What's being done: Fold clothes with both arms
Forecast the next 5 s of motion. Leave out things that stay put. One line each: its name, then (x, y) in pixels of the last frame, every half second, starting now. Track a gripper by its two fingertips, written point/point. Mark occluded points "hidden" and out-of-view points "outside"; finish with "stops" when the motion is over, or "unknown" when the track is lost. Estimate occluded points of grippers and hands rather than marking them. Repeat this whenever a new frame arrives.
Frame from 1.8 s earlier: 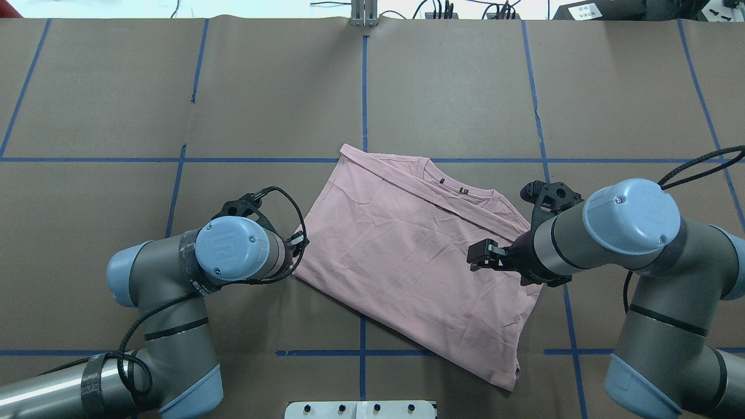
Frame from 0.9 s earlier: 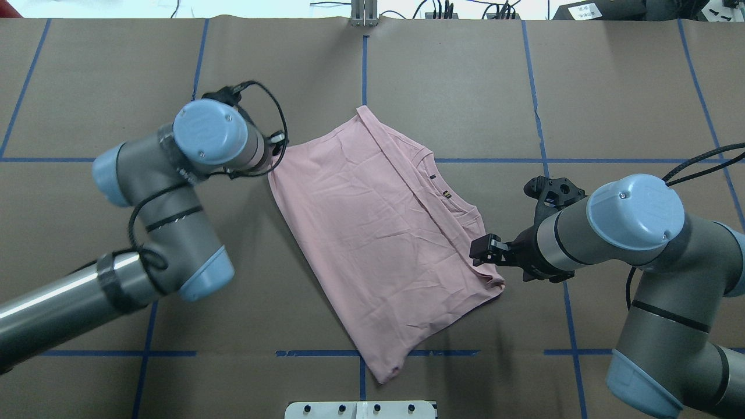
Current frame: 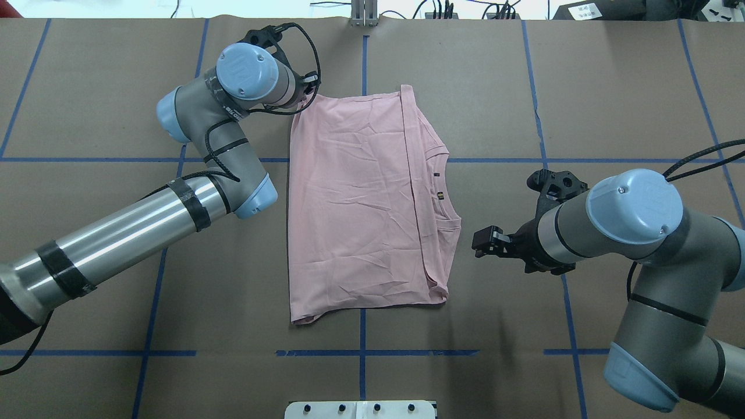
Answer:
robot's left gripper: (302, 96)/(303, 96) (294, 100)/(310, 92) (261, 145)/(298, 126) (263, 249)/(298, 220) (282, 314)/(314, 283) (288, 332)/(317, 303) (289, 326)/(314, 301) (299, 314)/(307, 307) (305, 307)/(306, 306) stops
robot's right gripper: (479, 253)/(524, 267) (475, 249)/(520, 263) (473, 245)/(517, 259) (468, 242)/(512, 256) (467, 240)/(512, 254) (468, 239)/(512, 252) (468, 239)/(512, 252) (468, 237)/(513, 251) (464, 242)/(508, 258) (433, 255)/(473, 276) (423, 275)/(463, 297)

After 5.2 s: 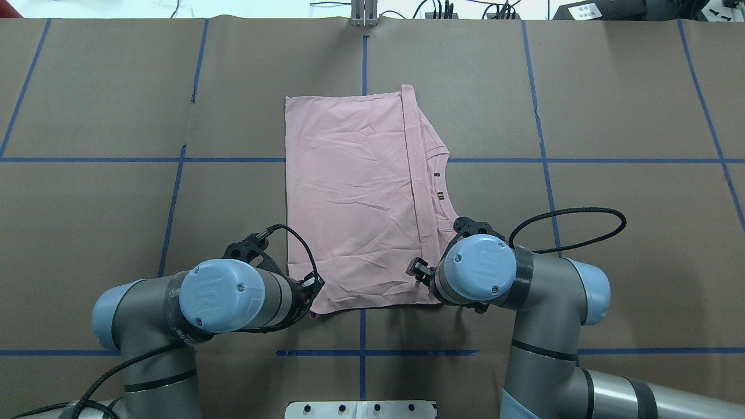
pink shirt: (367, 204) (367, 204) (367, 204) (367, 204) (367, 204) (367, 204) (366, 215) (364, 235) (364, 241) (365, 225) (366, 210)
robot's left gripper: (306, 302)/(307, 302) (307, 302)/(307, 302) (305, 303)/(306, 302) (305, 303)/(306, 302) (305, 304)/(306, 303) (306, 303)/(307, 303) (307, 306)/(308, 306) (302, 347)/(302, 347) (297, 337)/(298, 337) (301, 253)/(302, 252) (298, 220)/(299, 220)
robot's right gripper: (422, 278)/(462, 300) (417, 282)/(455, 302) (420, 285)/(447, 299) (420, 286)/(441, 297) (421, 285)/(439, 295) (428, 286)/(430, 287) (425, 283)/(426, 283) (427, 313)/(428, 314) (425, 307)/(427, 308) (416, 233)/(417, 233) (408, 198)/(409, 199)

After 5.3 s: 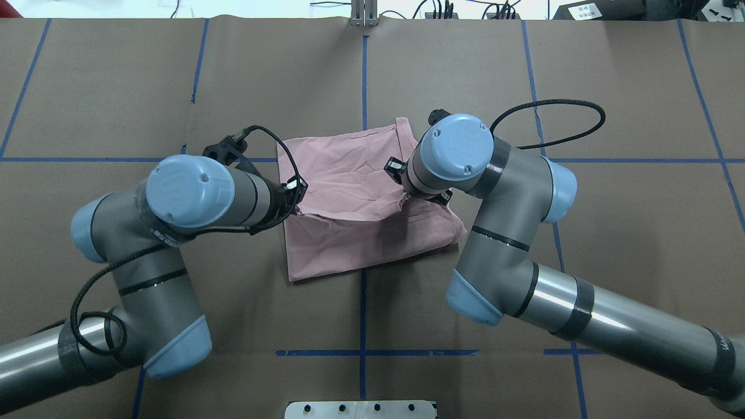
pink shirt: (367, 201) (369, 188) (371, 176) (372, 163) stops
robot's left gripper: (293, 190)/(293, 190) (269, 133)/(279, 125) (241, 121)/(273, 97) (213, 98)/(248, 78) (89, 63)/(129, 55) outside outside outside outside outside outside
robot's right gripper: (407, 174)/(408, 175) (407, 117)/(410, 119) (410, 81)/(439, 95) (454, 56)/(492, 67) (599, 63)/(645, 62) outside outside outside outside outside outside

